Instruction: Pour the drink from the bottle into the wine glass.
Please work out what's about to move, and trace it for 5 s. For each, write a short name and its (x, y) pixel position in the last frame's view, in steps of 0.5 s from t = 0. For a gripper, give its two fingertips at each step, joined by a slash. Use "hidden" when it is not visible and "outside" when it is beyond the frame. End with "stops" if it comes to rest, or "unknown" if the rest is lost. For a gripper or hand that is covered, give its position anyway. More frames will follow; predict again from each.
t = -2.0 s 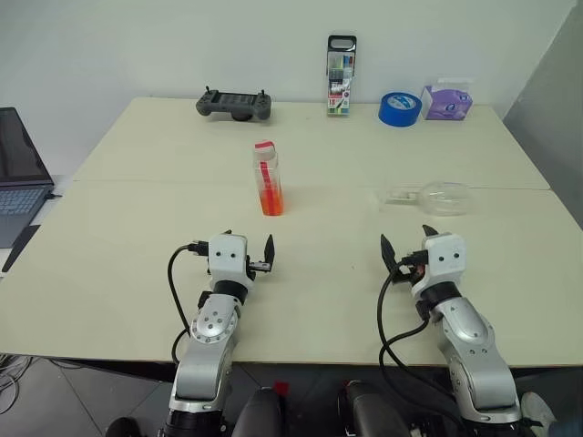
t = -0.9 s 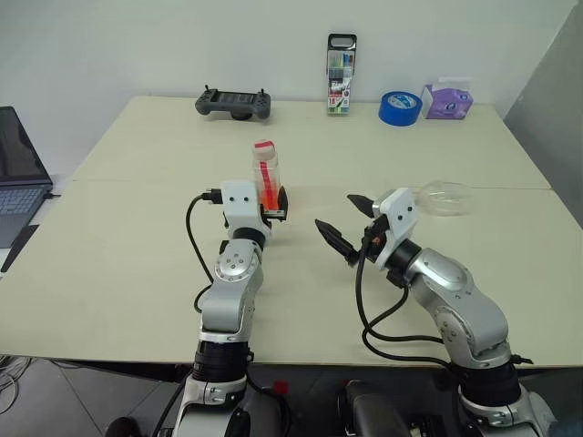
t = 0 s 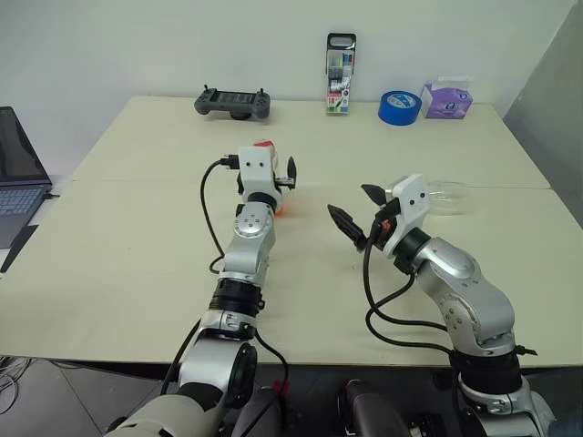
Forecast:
clear bottle with orange drink: (268, 180) (270, 180) (308, 197) (326, 210) (328, 215) (335, 219) (335, 224) (343, 224) (345, 218) stops
bottle cap with red stripe: (264, 148) (264, 147) (309, 164) (328, 177) (332, 182) (337, 186) (336, 189) (346, 190) (350, 186) (355, 183) (354, 183)
left gripper: (251, 155)/(291, 156) (258, 156)/(279, 157) (301, 176)/(322, 185) (322, 189)/(344, 203) (324, 194)/(346, 208) (333, 197)/(354, 213) (335, 200)/(354, 218) (343, 200)/(363, 218) (347, 195)/(366, 213) stops
right gripper: (327, 204)/(361, 186) (327, 206)/(360, 188) (308, 164)/(349, 144) (309, 179)/(345, 155) (315, 182)/(339, 171) (314, 193)/(334, 171) (309, 200)/(330, 173) (321, 188)/(361, 170) (332, 185)/(357, 175) (327, 193)/(342, 170) (323, 203)/(337, 168)

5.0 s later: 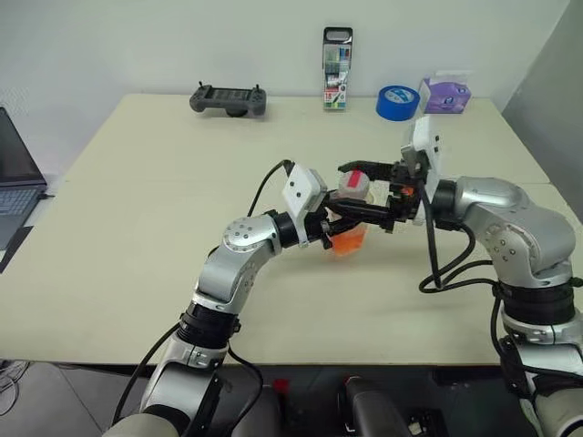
bottle cap with red stripe: (354, 183) (348, 182) (347, 188) (348, 189) (357, 190) (347, 184) (342, 182) (342, 188) (343, 185) stops
right gripper: (323, 203)/(337, 168) (318, 187)/(350, 161) (327, 174)/(370, 162) (330, 188)/(354, 177) (335, 198)/(346, 178) (320, 203)/(336, 165) (306, 173)/(339, 144) (322, 168)/(358, 142) (314, 183)/(344, 157) (314, 178)/(350, 157) (326, 188)/(363, 165)

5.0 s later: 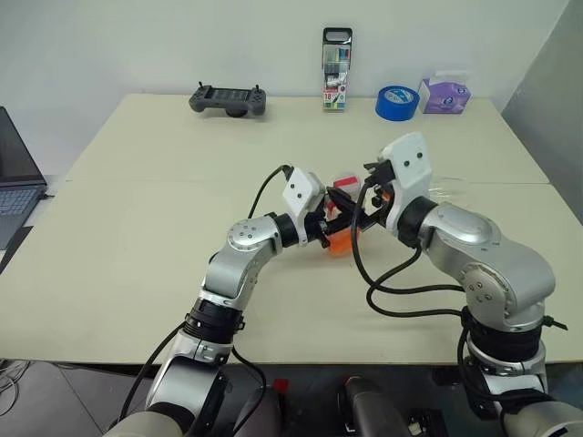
clear bottle with orange drink: (343, 218) (343, 218) (343, 217) (341, 218) (339, 216) (291, 184) (239, 169) (222, 171) stops
bottle cap with red stripe: (346, 186) (347, 183) (368, 180) (416, 178) (449, 253) (449, 253) (449, 253) hidden hidden hidden hidden
left gripper: (344, 194)/(363, 212) (344, 194)/(363, 212) (345, 192)/(364, 210) (343, 192)/(363, 210) (340, 189)/(360, 207) (285, 161)/(307, 170) (226, 147)/(250, 151) (209, 150)/(232, 152) (200, 153)/(230, 154) (194, 180)/(236, 180) (233, 203)/(271, 211)
right gripper: (326, 188)/(363, 165) (327, 185)/(350, 171) (349, 182)/(372, 169) (398, 176)/(423, 168) (436, 251)/(458, 248) (435, 243)/(477, 239) (424, 246)/(466, 240) (418, 214)/(461, 207) (367, 218)/(405, 201) (370, 211)/(406, 202) (388, 195)/(408, 205)

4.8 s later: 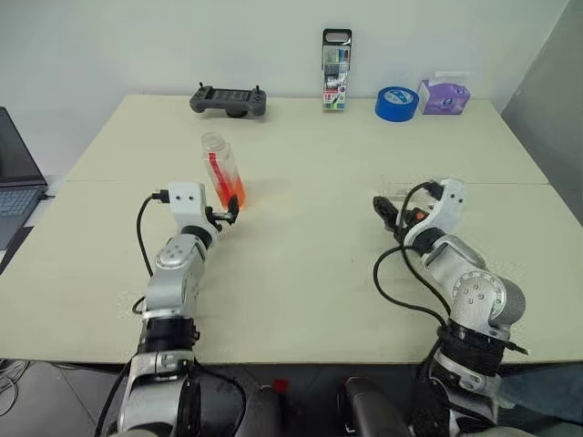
clear wine glass: (428, 198) (428, 198) (424, 195) (368, 178) (318, 170) (318, 190) (322, 196) (328, 198) stops
left gripper: (195, 192)/(236, 194) (291, 219)/(323, 236) (325, 220)/(353, 249) (306, 222)/(336, 249) (283, 228)/(315, 254) (272, 224)/(305, 247) (270, 223)/(304, 245) (271, 222)/(304, 243) (247, 208)/(282, 223) (217, 193)/(255, 200) (201, 180)/(242, 181)
right gripper: (375, 198)/(406, 201) (406, 192)/(412, 211) (392, 170)/(397, 197) (349, 177)/(360, 190) (312, 188)/(327, 188) (313, 206)/(326, 207) (310, 217)/(332, 212) (306, 226)/(339, 213) (335, 208)/(361, 183) (369, 188)/(388, 149) (382, 176)/(398, 129)

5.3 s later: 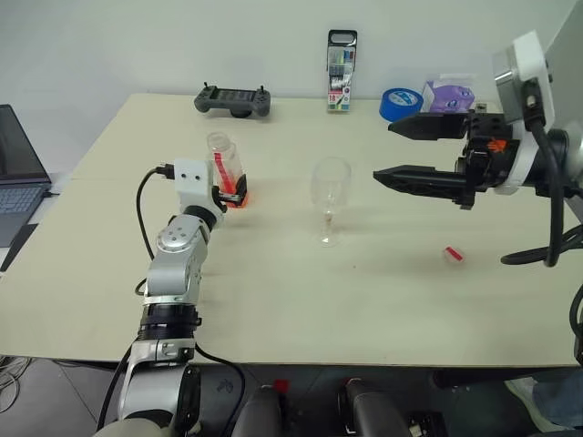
clear bottle with orange drink: (222, 171) (228, 170) (230, 168) (234, 142) (267, 139) (281, 127) (282, 122) (287, 124) (288, 126) (286, 124) (285, 121)
left gripper: (204, 173)/(245, 174) (207, 155)/(248, 156) (216, 149)/(240, 150) (230, 119)/(254, 133) (276, 114)/(289, 145) (295, 106)/(298, 140) (305, 106)/(300, 137) (312, 111)/(303, 140) (313, 115)/(303, 143) (312, 113)/(300, 141) (311, 111)/(296, 138)
right gripper: (373, 174)/(387, 127) (367, 168)/(383, 122) (366, 165)/(385, 121) (366, 208)/(395, 176) (356, 214)/(391, 189) (346, 221)/(382, 194) (346, 218)/(382, 191) (347, 222)/(382, 194) (346, 228)/(380, 199) stops

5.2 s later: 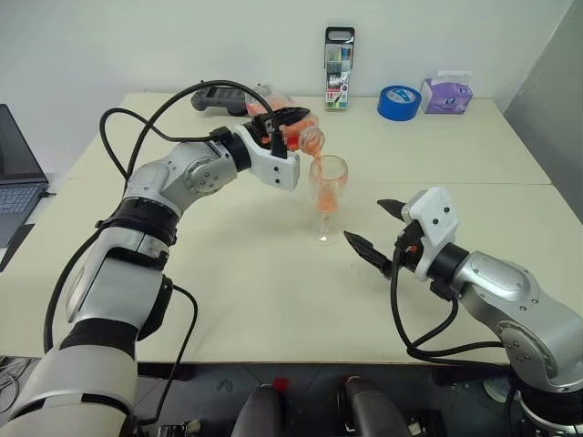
clear bottle with orange drink: (284, 120) (282, 114) (281, 110) (281, 106) (244, 125) (207, 144) (190, 168) (198, 178) stops
left gripper: (311, 110)/(295, 137) (310, 104)/(294, 132) (309, 99)/(293, 128) (308, 96)/(291, 125) (253, 111)/(255, 129) (199, 127)/(218, 133) (173, 146)/(199, 147) (180, 157)/(208, 158) (176, 176)/(219, 177) (159, 146)/(205, 150) (142, 117)/(192, 124)
right gripper: (343, 231)/(377, 201) (343, 231)/(377, 201) (343, 231)/(376, 201) (343, 231)/(376, 200) (321, 208)/(352, 172) (298, 185)/(328, 143) (271, 185)/(297, 141) (270, 190)/(293, 147) (276, 190)/(300, 147) (286, 183)/(310, 137) (297, 176)/(321, 128)

